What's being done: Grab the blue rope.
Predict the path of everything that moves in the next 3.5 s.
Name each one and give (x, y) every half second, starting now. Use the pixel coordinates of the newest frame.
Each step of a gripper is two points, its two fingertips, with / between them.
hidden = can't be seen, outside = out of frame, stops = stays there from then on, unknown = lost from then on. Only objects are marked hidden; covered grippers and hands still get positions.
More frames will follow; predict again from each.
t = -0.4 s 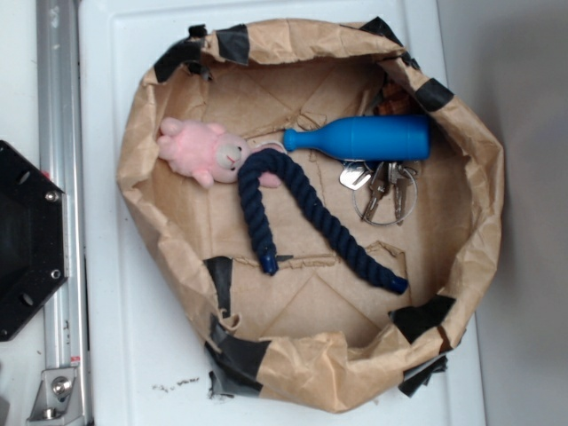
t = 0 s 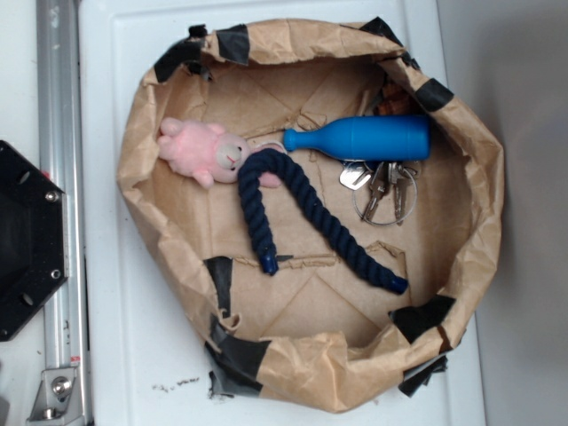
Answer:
dark blue rope: (310, 215) (310, 215) (310, 215) (310, 215) (310, 215) (310, 217) (318, 228) (316, 223)
black robot gripper: outside outside (277, 186)/(342, 142) (276, 194)/(339, 153) (275, 208)/(334, 170) (282, 217)/(328, 190) (306, 217)/(325, 206) (305, 209)/(324, 198)

